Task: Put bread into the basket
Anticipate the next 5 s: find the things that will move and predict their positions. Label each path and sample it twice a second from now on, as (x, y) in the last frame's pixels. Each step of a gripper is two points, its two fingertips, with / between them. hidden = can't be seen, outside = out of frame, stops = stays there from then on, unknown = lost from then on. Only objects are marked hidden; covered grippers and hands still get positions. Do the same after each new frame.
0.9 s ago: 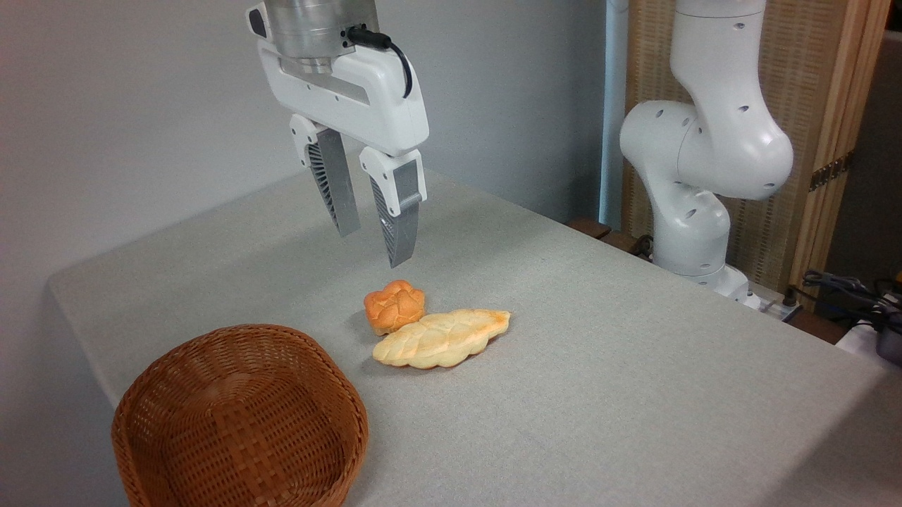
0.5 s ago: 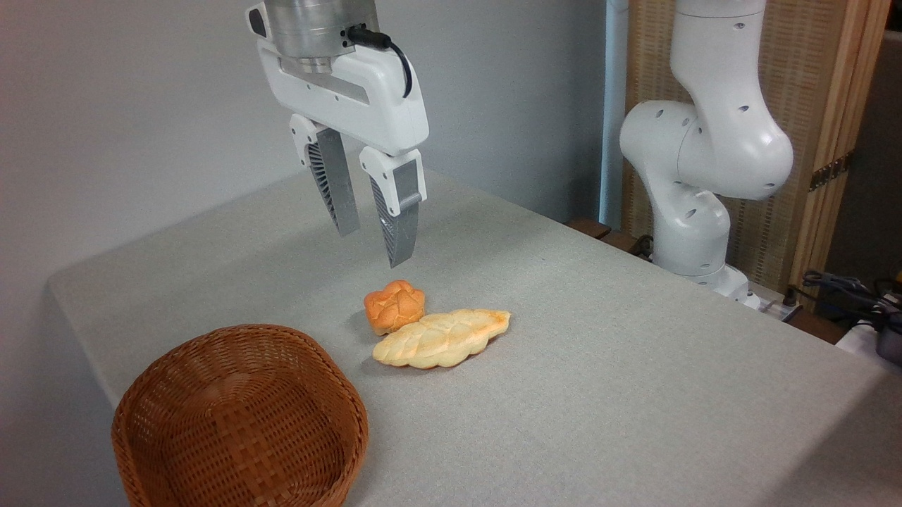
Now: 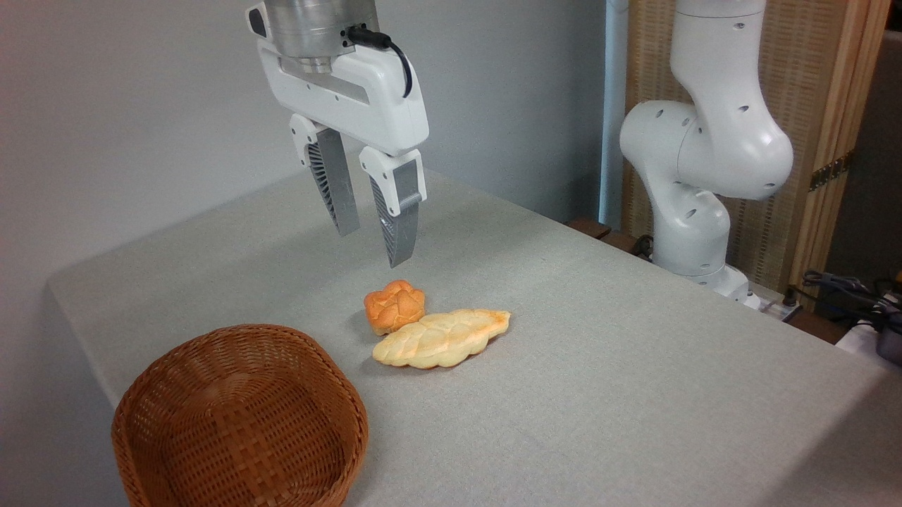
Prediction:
long pale braided bread: (441, 338) (441, 338) (441, 338) (441, 338) (441, 338) (438, 335) (394, 301) (350, 268) (210, 335) (259, 382) (259, 382)
robot gripper: (350, 232)/(402, 263) (348, 232)/(400, 263) (394, 257)/(433, 292) (440, 282)/(465, 320) (448, 315)/(472, 352) (455, 339)/(468, 361) (411, 299)/(424, 318) (366, 259)/(381, 276) (230, 323)/(252, 342) (214, 308)/(247, 345) (261, 246)/(310, 286)

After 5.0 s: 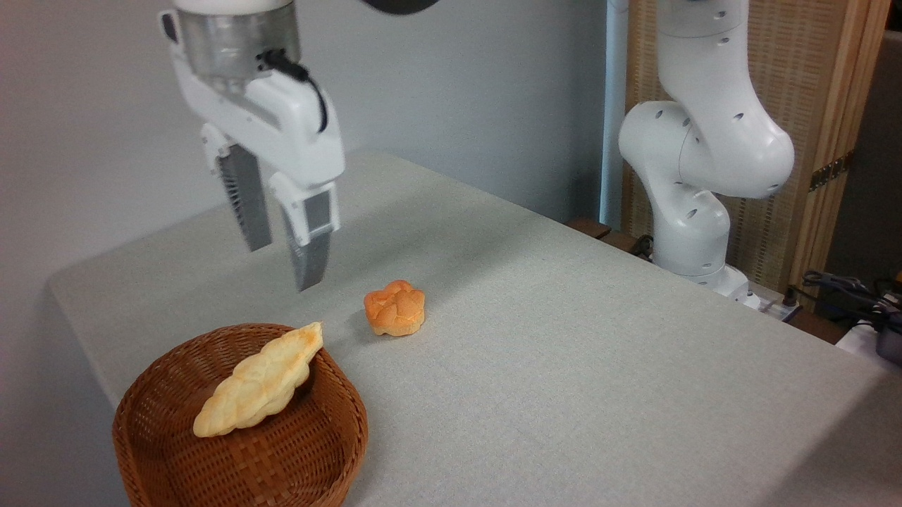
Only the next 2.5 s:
robot gripper: (261, 246)/(310, 286) (356, 238)/(404, 270) (362, 241)/(411, 270) (346, 234)/(395, 266) (343, 237)/(391, 269) (341, 238)/(389, 272)

